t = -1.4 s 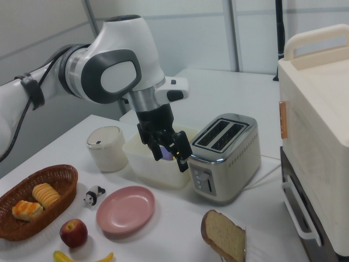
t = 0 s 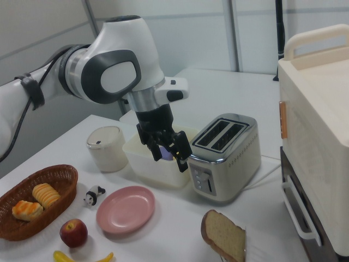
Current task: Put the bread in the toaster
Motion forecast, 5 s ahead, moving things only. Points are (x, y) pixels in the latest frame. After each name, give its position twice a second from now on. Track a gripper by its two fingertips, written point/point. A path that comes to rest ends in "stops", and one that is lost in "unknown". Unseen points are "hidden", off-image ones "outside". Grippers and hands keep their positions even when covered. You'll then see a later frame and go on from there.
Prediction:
slice of bread: (225, 238) (225, 238) (225, 238) (225, 238) (225, 238) (225, 238) (223, 233) (225, 206) (226, 178) (232, 128) (226, 120)
gripper: (184, 169)/(160, 160) (185, 169)/(159, 161) (198, 187)/(170, 182) (212, 212)/(183, 206) (218, 225)/(189, 220) (215, 235)/(204, 233) (213, 228)/(209, 227) (213, 213)/(210, 213) (213, 178)/(210, 177) (217, 132)/(214, 131) (215, 111)/(212, 109)

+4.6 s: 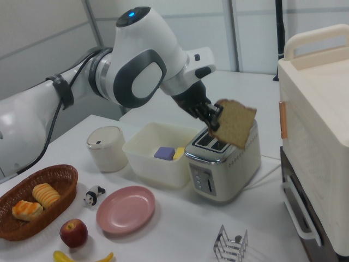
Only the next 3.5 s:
slice of bread: (232, 123) (226, 120) (219, 117) (221, 125) (223, 134) stops
gripper: (217, 129)/(214, 128) (214, 111)/(211, 110) (204, 123)/(201, 122) (209, 128)/(198, 123) (213, 117)/(190, 106) (215, 128)/(188, 116) (207, 149)/(180, 139) (202, 161)/(174, 153)

